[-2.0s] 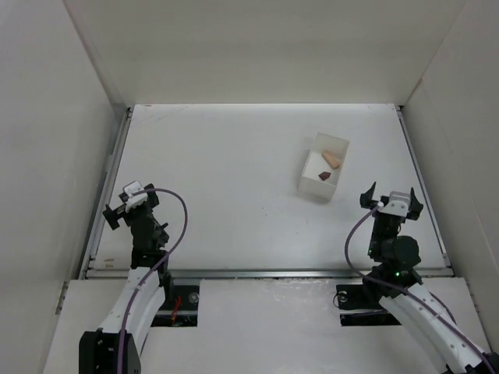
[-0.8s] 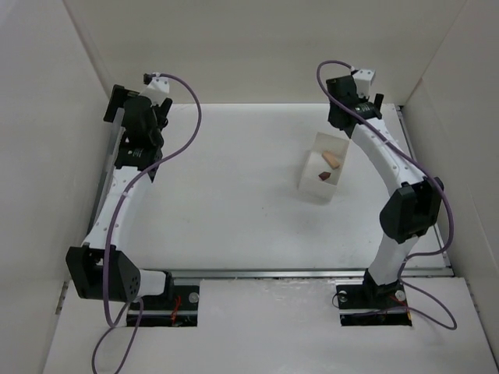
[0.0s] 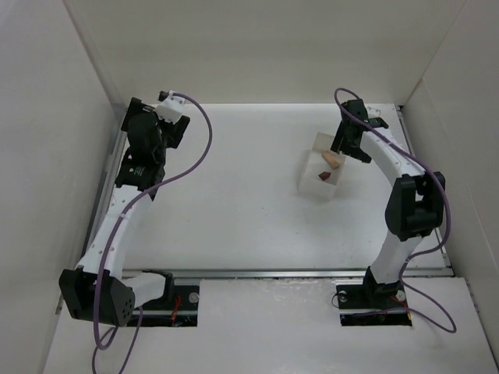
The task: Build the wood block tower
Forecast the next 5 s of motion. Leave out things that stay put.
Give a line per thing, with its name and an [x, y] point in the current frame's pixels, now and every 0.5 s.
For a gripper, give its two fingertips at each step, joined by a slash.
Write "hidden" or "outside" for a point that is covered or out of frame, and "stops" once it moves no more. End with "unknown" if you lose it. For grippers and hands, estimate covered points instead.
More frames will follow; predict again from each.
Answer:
white perforated plastic bin: [324, 166] [324, 166] [324, 163] [312, 160] [298, 173] [296, 175] [297, 174] [297, 173] [297, 171] [297, 164] [300, 150]
robot's left gripper: [135, 112]/[169, 124] [137, 119]/[169, 131] [136, 118]/[169, 129] [134, 120]/[167, 131] [136, 119]/[169, 131] [173, 118]/[200, 137] [270, 147]/[283, 159] [279, 162]/[292, 164] [292, 164]/[295, 164] [291, 160]/[292, 159] [294, 138]/[294, 137]
robot's right gripper: [342, 153]/[363, 160] [344, 170]/[344, 170] [358, 161]/[358, 161] [319, 155]/[329, 151] [282, 160]/[307, 152] [296, 151]/[321, 149] [319, 141]/[340, 149] [319, 149]/[338, 158] [315, 157]/[332, 166] [313, 158]/[330, 166] [318, 166]/[332, 175]

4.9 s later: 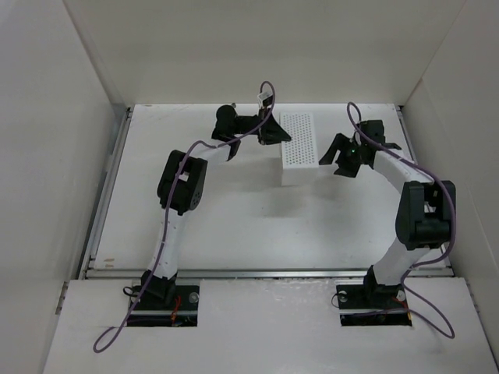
white perforated plastic bin: [299, 150] [306, 150] [311, 135] [308, 141] [304, 148] [296, 151] [292, 153] [283, 159] [277, 162] [270, 160] [261, 163]
robot's left gripper: [292, 138]/[292, 138] [300, 137]/[300, 137] [301, 123]/[301, 122] [302, 116]/[302, 115] [300, 128]/[300, 127] [288, 136]/[288, 136] [287, 137]/[287, 136] [286, 148]/[286, 146] [281, 156]/[282, 138] [278, 145]/[278, 127] [267, 149]/[267, 129]
robot's right gripper: [319, 163]/[334, 172] [309, 167]/[320, 177] [308, 163]/[317, 174] [315, 159]/[324, 171] [328, 162]/[342, 175] [333, 153]/[348, 165] [310, 131]/[328, 137] [293, 147]/[312, 153] [292, 149]/[312, 154] [287, 138]/[308, 143] [286, 135]/[308, 139]

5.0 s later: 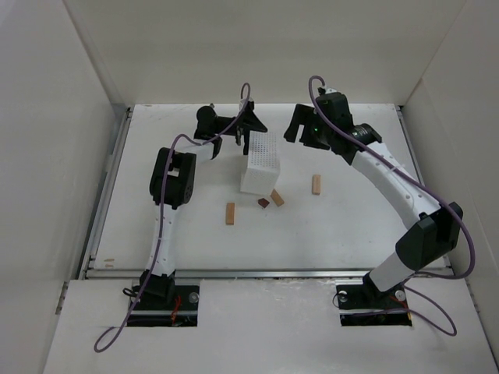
white perforated plastic bin: [261, 164] [254, 162] [254, 161] [253, 160] [262, 158] [277, 154] [286, 146] [293, 138] [300, 130] [299, 135] [299, 135]
robot's left gripper: [268, 149]/[267, 129] [260, 151]/[260, 130] [260, 151]/[260, 131] [258, 149]/[258, 129] [249, 147]/[247, 127] [247, 152]/[246, 131] [239, 148]/[237, 126] [241, 146]/[238, 125] [242, 141]/[240, 119] [242, 140]/[238, 119] [233, 146]/[224, 139]
robot's right gripper: [286, 135]/[308, 140] [270, 132]/[294, 135] [245, 156]/[269, 153] [237, 163]/[260, 158] [252, 160]/[271, 156] [271, 154]/[286, 151] [287, 150]/[289, 149] [299, 139]/[299, 139] [318, 132]/[318, 132] [309, 137]/[323, 139] [312, 124]/[328, 125]

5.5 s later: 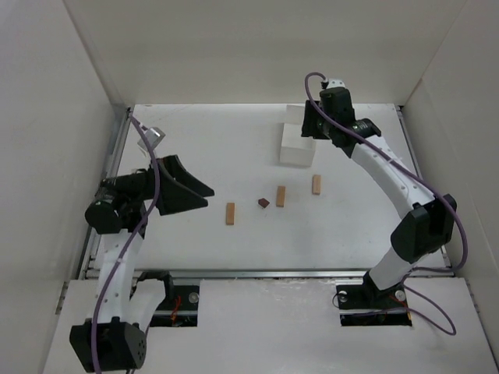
tan rectangular wood block: [230, 213] [230, 213] [230, 213] [230, 213] [230, 213] [230, 213] [230, 213] [234, 206] [238, 187] [242, 192] [241, 192]
robot's left gripper: [213, 190]/[207, 201] [214, 209]/[211, 223] [221, 209]/[217, 234] [208, 164]/[224, 190] [139, 153]/[174, 155] [131, 173]/[166, 170] [128, 178]/[164, 174] [131, 180]/[166, 177] [170, 174]/[196, 187] [218, 176]/[224, 202] [231, 182]/[232, 207]
robot's right gripper: [304, 128]/[320, 128] [301, 136]/[319, 135] [290, 143]/[308, 143] [291, 143]/[310, 143] [288, 150]/[310, 150] [254, 206]/[275, 196] [225, 213]/[243, 207] [231, 216]/[232, 215] [238, 185]/[243, 181] [243, 201]/[245, 194] [240, 199]/[241, 191]

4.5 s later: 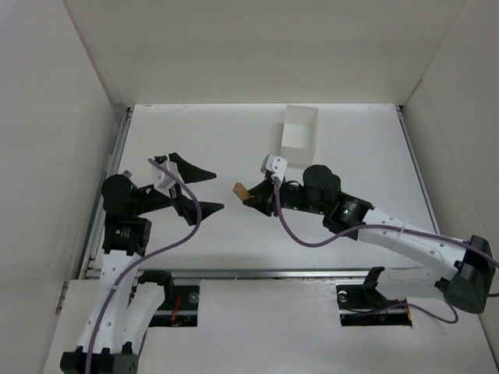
tan rectangular wood block: [242, 192] [241, 192] [238, 192] [236, 192] [237, 193] [239, 193] [243, 196] [255, 209] [249, 219] stops
robot's left gripper: [216, 175]/[224, 202] [231, 182]/[231, 206] [234, 179]/[236, 201] [235, 187]/[235, 193] [235, 181]/[236, 189] [235, 186]/[237, 192] [243, 187]/[246, 192] [257, 206]/[258, 212] [251, 213]/[252, 219] [247, 211]/[250, 217] [246, 210]/[251, 221]
robot's right gripper: [243, 200]/[245, 193] [240, 199]/[242, 191] [237, 200]/[238, 192] [235, 201]/[236, 193] [232, 206]/[242, 176] [271, 185]/[294, 168] [270, 185]/[297, 175] [274, 190]/[299, 183] [274, 194]/[300, 188] stops

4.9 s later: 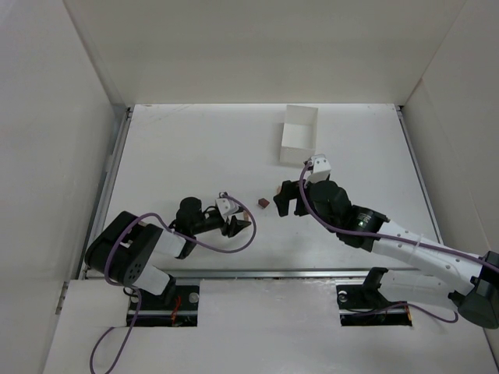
tan rectangular wood block: [281, 196] [281, 196] [281, 196] [281, 196] [281, 196] [281, 196] [284, 185] [288, 169] [293, 167] [277, 191] [269, 196]
robot's left gripper: [246, 209]/[251, 220] [249, 215]/[252, 224] [253, 216]/[254, 223] [256, 218]/[255, 233] [254, 210]/[255, 234] [250, 205]/[250, 234] [250, 204]/[249, 233] [242, 172]/[247, 203] [249, 175]/[252, 204] [261, 175]/[260, 204] [269, 179]/[266, 198]
robot's right gripper: [275, 197]/[300, 190] [275, 197]/[300, 190] [275, 197]/[300, 190] [275, 198]/[300, 190] [273, 193]/[299, 188] [273, 180]/[296, 181] [277, 197]/[292, 197] [281, 195]/[287, 195] [292, 166]/[298, 162] [273, 199]/[275, 192] [266, 203]/[268, 196]

